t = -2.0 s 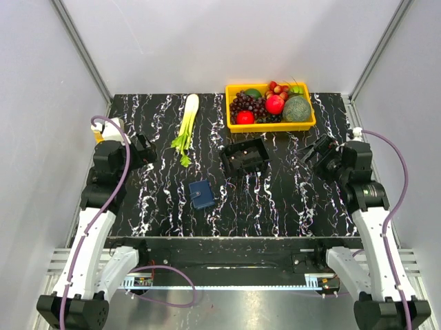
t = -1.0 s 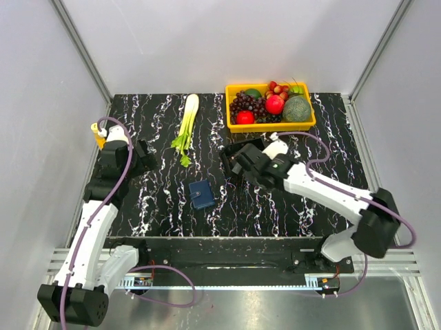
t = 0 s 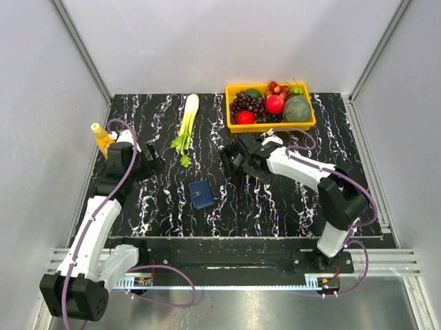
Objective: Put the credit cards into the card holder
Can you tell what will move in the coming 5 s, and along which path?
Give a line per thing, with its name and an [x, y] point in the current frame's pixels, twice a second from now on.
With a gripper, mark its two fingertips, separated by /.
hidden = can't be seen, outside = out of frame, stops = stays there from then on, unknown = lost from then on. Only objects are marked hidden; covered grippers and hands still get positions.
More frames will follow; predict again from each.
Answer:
blue card holder: [202, 195] [202, 195] [202, 195] [202, 195] [202, 195] [203, 195] [209, 197] [212, 199] [214, 200] stops
black plastic tray: [244, 157] [250, 164] stops
left gripper: [152, 146]/[163, 166] [161, 155]/[172, 175] [188, 174]/[193, 194] [195, 172]/[194, 193] [202, 175]/[198, 194] [207, 178]/[202, 195] [204, 182]/[202, 200] [205, 187]/[205, 203] [205, 192]/[209, 205] [208, 197]/[213, 206] [209, 199]/[215, 207]
right gripper: [232, 162]/[241, 170] [252, 167]/[260, 173] [230, 167]/[235, 184] [223, 168]/[220, 190] [226, 175]/[219, 198] [230, 181]/[224, 202] [227, 180]/[223, 200] [221, 178]/[219, 197] stops

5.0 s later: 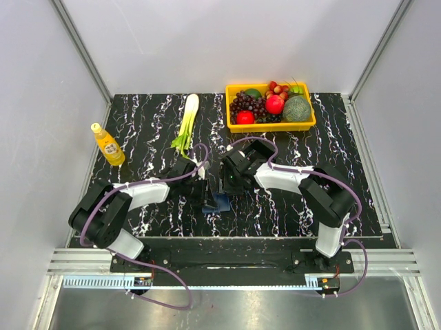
blue card holder: [216, 203] [219, 205] [212, 203] [205, 204] [206, 204] [208, 202] [208, 201] [207, 203] [208, 195] [204, 202] [204, 210]
left gripper: [209, 199]/[216, 207] [214, 199]/[219, 209] [209, 193]/[210, 204] [210, 181]/[207, 196] [211, 194]/[207, 209] [214, 192]/[207, 206] [209, 194]/[204, 205] [200, 197]/[198, 205] [202, 188]/[200, 194] [201, 191]/[199, 198] [201, 196]/[199, 202]
right gripper: [222, 177]/[221, 194] [221, 175]/[220, 193] [222, 177]/[220, 195] [219, 183]/[216, 201] [219, 183]/[217, 201] [221, 184]/[220, 201] [222, 183]/[220, 202] [220, 183]/[219, 201] [224, 180]/[225, 199] [224, 175]/[224, 195] [222, 174]/[221, 193]

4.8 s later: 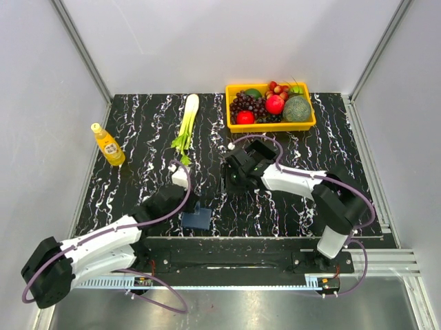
blue card holder: [197, 218] [214, 199] [216, 197] [218, 192] [216, 190] [207, 193] [203, 195] stops
left gripper: [198, 204]/[196, 210] [206, 184]/[203, 190] [209, 182]/[206, 188] [212, 175]/[209, 184] [209, 168]/[207, 181] [190, 162]/[193, 179] [182, 158]/[190, 177] [183, 158]/[191, 176] stops
right gripper: [223, 173]/[223, 192] [219, 175]/[216, 193] [224, 177]/[220, 195] [226, 177]/[224, 193] [219, 178]/[220, 193] [194, 186]/[202, 200] [192, 189]/[204, 206] [231, 160]/[239, 170] [238, 156]/[245, 163] [236, 158]/[243, 167] [237, 160]/[244, 169]

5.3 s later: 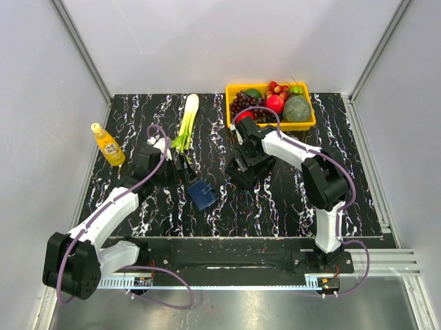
left gripper: [185, 158]/[195, 177] [185, 158]/[195, 177] [185, 158]/[195, 177] [185, 158]/[196, 177] [185, 159]/[196, 178] [185, 159]/[196, 178] [185, 160]/[196, 179] [185, 161]/[196, 181] [185, 160]/[196, 179] [189, 147]/[200, 164] [195, 137]/[206, 153]
right gripper: [237, 162]/[244, 171] [236, 162]/[243, 171] [238, 162]/[245, 171] [237, 160]/[244, 169] [241, 156]/[248, 166] [246, 151]/[254, 162] [247, 153]/[256, 166] [244, 156]/[253, 169] [236, 159]/[246, 172] [233, 163]/[243, 175] [232, 164]/[242, 177]

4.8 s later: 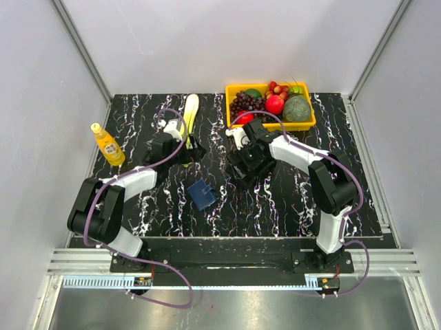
left gripper: [194, 137]/[205, 153] [196, 138]/[208, 153] [188, 139]/[202, 152] [176, 147]/[191, 158] [172, 150]/[188, 161] [173, 150]/[189, 161] stops
right gripper: [232, 164]/[243, 177] [231, 164]/[241, 177] [238, 158]/[247, 170] [236, 161]/[247, 174] [236, 164]/[247, 176] [239, 163]/[250, 174] [242, 161]/[251, 170] [239, 161]/[247, 171] [241, 162]/[247, 172] [243, 163]/[249, 172] [247, 165]/[253, 175]

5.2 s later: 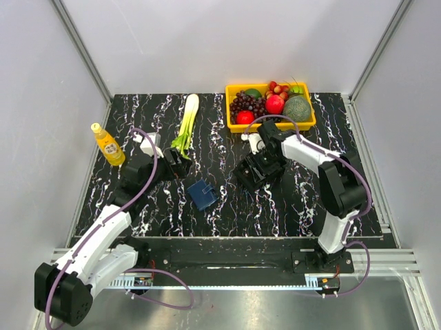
black plastic tray: [259, 169] [263, 173] [264, 175] [264, 176] [262, 178] [259, 180] [258, 181] [258, 181] [257, 182] stops
left gripper: [176, 149]/[192, 162] [176, 149]/[193, 163] [176, 149]/[193, 164] [176, 149]/[193, 164] [177, 149]/[193, 164] [177, 149]/[194, 164] [177, 149]/[194, 164] [177, 149]/[194, 164] [178, 150]/[195, 165] [200, 163]/[214, 181] [216, 171]/[228, 190]

